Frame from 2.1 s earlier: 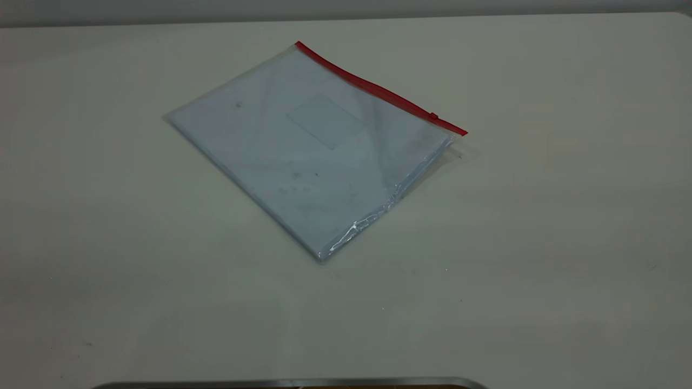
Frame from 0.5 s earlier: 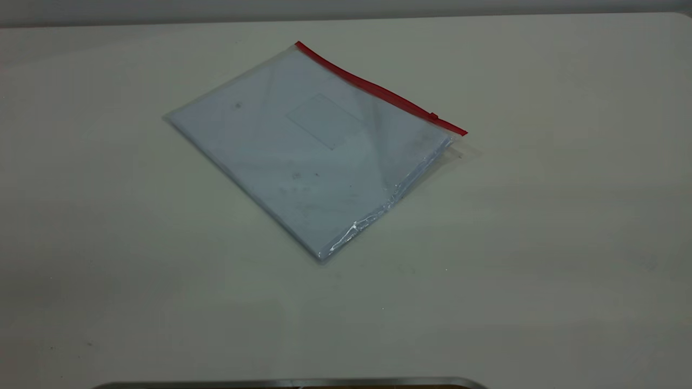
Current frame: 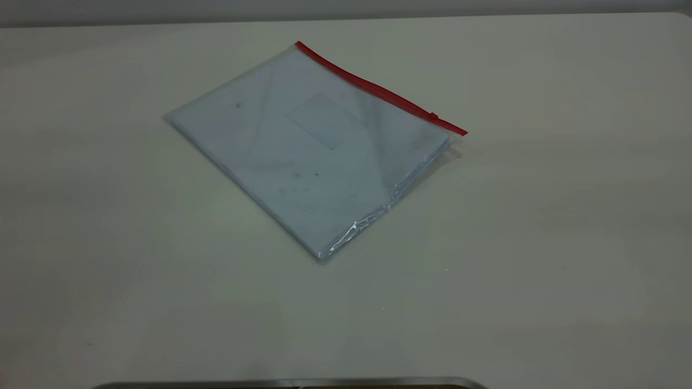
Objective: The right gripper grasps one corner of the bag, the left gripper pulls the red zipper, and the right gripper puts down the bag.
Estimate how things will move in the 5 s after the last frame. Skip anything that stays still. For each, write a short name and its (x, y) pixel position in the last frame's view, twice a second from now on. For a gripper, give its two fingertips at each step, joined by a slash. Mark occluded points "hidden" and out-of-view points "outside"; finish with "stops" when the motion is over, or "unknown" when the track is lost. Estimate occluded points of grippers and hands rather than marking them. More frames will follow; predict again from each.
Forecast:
clear plastic bag with red zipper: (314, 145) (314, 145) (314, 145) (314, 145) (311, 145) (306, 146) (338, 175) (345, 195) (307, 191) (301, 193) (309, 186)
robot's left gripper: outside outside outside outside outside outside (75, 19)/(111, 10) (227, 28)/(253, 28) (348, 77)/(363, 84) (384, 84)/(398, 94) (392, 86)/(395, 88)
robot's right gripper: outside (669, 29)/outside (525, 78)/(555, 83) (470, 128)/(494, 138) (441, 138)/(460, 150) (416, 138)/(422, 142) (415, 184)/(416, 185) (416, 94)/(417, 94) (387, 108)/(388, 107) (385, 108)/(386, 107) (385, 102)/(386, 102)

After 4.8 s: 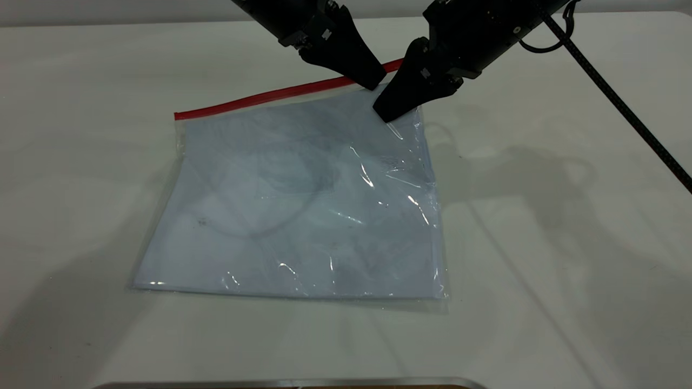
clear plastic bag with red zipper: (301, 193) (326, 170) (352, 146) (375, 126) (396, 108) (384, 138) (355, 190) stops
robot's left gripper: (389, 86)/(395, 91) (393, 77)/(395, 79) (339, 56)/(341, 56) (256, 84)/(259, 85) (178, 114)/(181, 115) (189, 51)/(199, 53) outside outside outside outside outside
robot's right gripper: (385, 106)/(386, 106) (398, 86)/(399, 85) (409, 15)/(410, 15) outside outside (448, 47)/(448, 47) (481, 130)/(491, 127) (553, 38)/(569, 41) outside outside outside

